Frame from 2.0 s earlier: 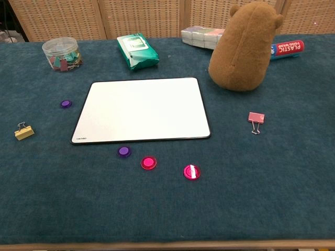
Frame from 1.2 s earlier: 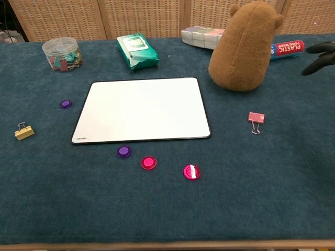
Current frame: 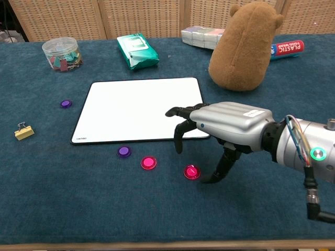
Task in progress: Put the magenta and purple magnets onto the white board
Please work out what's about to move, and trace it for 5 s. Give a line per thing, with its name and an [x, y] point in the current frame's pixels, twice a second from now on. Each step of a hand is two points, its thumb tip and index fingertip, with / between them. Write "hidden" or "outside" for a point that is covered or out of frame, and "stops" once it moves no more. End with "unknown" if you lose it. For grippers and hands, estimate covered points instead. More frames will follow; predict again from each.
magenta round magnet: [192, 172] [192, 172] [192, 172] [191, 172] [189, 162] [184, 128] [181, 120] [176, 120] stops
right robot hand: [203, 181]/[179, 152] [209, 184]/[188, 157] [205, 184]/[187, 161] [199, 182]/[187, 164] [193, 170]/[185, 155] [187, 135]/[181, 121] [182, 127]/[179, 113] [178, 124]/[174, 110] [192, 110]/[182, 92] [240, 95]/[225, 74] outside

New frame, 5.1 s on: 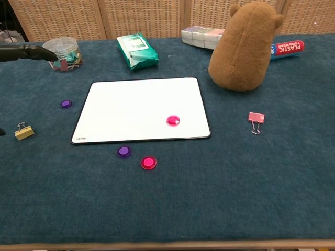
magenta round magnet: [149, 163] [149, 163] [149, 163] [149, 163] [149, 163] [149, 163] [148, 164] [143, 164] [140, 150] [137, 124] [140, 112]
left robot hand: [4, 133]/[56, 59] [69, 148]/[116, 102] [109, 164]/[144, 132] [124, 168]/[151, 145] [131, 172]/[154, 150] [138, 175]/[160, 154] [139, 176]/[158, 157] [138, 174]/[151, 159] [136, 159]/[148, 145] [135, 133]/[144, 120] [139, 120]/[146, 108]

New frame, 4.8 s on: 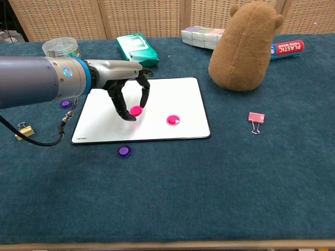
magenta round magnet: [136, 111] [146, 113] [142, 117] [146, 115] [149, 114] stops
left robot hand: [135, 119]/[142, 107] [144, 121]/[151, 109] [141, 124]/[148, 112] [131, 115]/[144, 97] [101, 106]/[119, 80] [57, 106]/[76, 75] [54, 109]/[69, 87] [61, 109]/[73, 94] [62, 110]/[72, 97] [63, 111]/[71, 100] [62, 111]/[69, 101]

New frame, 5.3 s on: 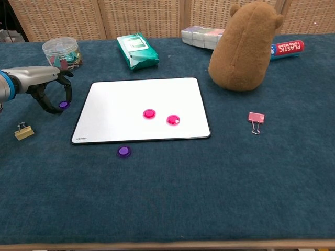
purple round magnet: [64, 105] [62, 100] [80, 100] [97, 120] [102, 123] [108, 122] [110, 122] [111, 123] [111, 123] hidden hidden
left robot hand: [62, 111]/[69, 101] [60, 106]/[67, 96] [77, 106]/[86, 96] [93, 126]/[104, 116] [99, 129]/[109, 119] [104, 128]/[114, 118] [104, 124]/[119, 113] [102, 119]/[124, 106] [98, 145]/[124, 129] [105, 156]/[130, 140] [111, 155]/[134, 141]

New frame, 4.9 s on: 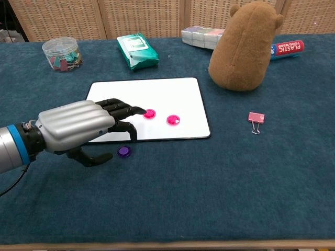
purple round magnet: [124, 152] [124, 152] [124, 152] [124, 152] [121, 148] [117, 143] [111, 119] [100, 110] [96, 111] stops
left robot hand: [111, 155]/[134, 141] [111, 155]/[134, 141] [113, 159]/[134, 145] [115, 160]/[135, 149] [113, 157]/[131, 147] [111, 151]/[126, 142] [107, 126]/[121, 117] [97, 116]/[109, 109] [94, 116]/[104, 109] [93, 117]/[104, 110] [91, 116]/[105, 105]

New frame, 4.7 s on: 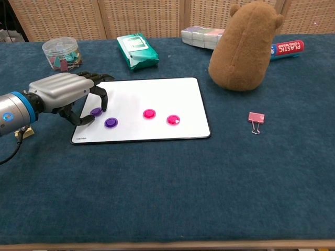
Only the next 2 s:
left robot hand: [93, 117]/[104, 110] [90, 115]/[105, 102] [68, 106]/[86, 75] [38, 96]/[57, 43] outside

